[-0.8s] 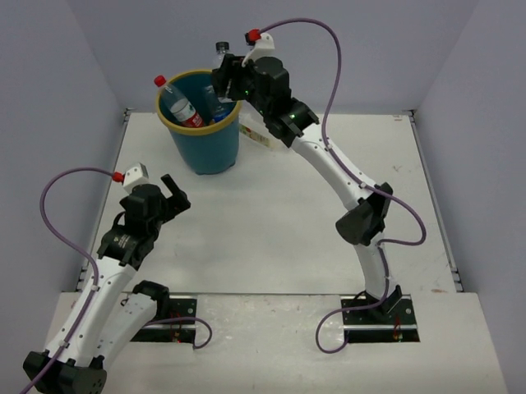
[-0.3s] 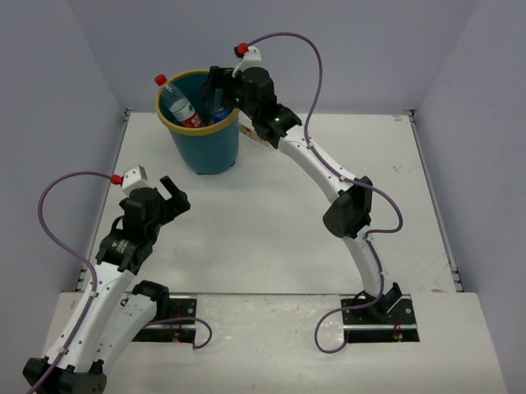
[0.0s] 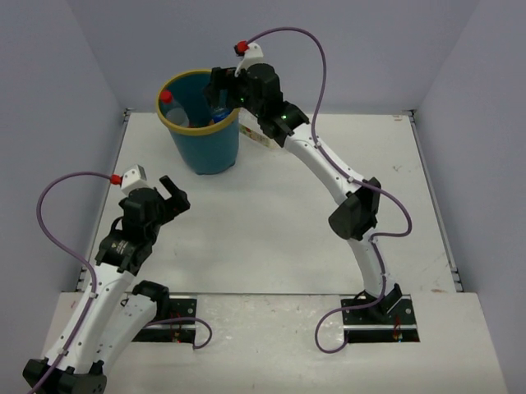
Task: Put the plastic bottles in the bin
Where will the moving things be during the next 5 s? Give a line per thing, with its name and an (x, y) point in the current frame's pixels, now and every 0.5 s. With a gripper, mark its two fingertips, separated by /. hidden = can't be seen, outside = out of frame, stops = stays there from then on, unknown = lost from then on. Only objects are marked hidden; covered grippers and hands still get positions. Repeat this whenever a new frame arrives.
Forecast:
square clear bottle with white cap: (263, 132) (263, 132) (263, 132) (262, 131) (262, 128) (262, 124) (260, 124) (259, 125) (266, 119) (246, 97) (210, 80)
robot's left gripper: (157, 207)/(184, 193) (158, 207)/(185, 193) (159, 207)/(186, 194) (160, 204)/(187, 191) (159, 178)/(186, 163) (159, 171)/(186, 156) (159, 170)/(186, 155) (152, 170)/(179, 154) (148, 172)/(175, 156) (143, 179)/(170, 162) (139, 184)/(166, 167)
robot's right gripper: (205, 90)/(233, 85) (272, 109)/(297, 99) (279, 152)/(299, 139) (274, 145)/(291, 129) (273, 155)/(289, 140) (279, 157)/(298, 145) (267, 151)/(287, 139) (274, 152)/(282, 147) (278, 151)/(287, 147) (286, 88)/(299, 84) (232, 98)/(243, 90)

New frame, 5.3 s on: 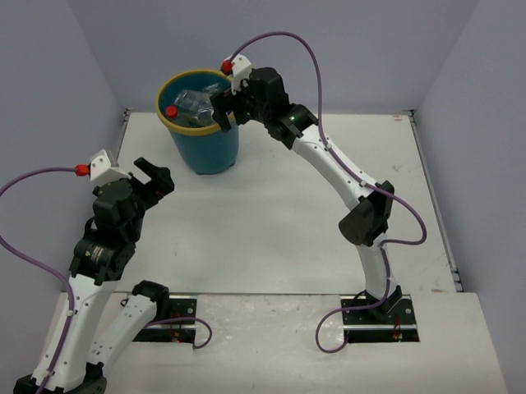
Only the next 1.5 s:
robot's left gripper: (139, 185)/(167, 169) (142, 187)/(169, 170) (153, 195)/(180, 179) (161, 203)/(187, 189)
robot's right gripper: (214, 116)/(237, 99) (235, 110)/(263, 94) (320, 167)/(350, 167) (336, 199)/(363, 207)

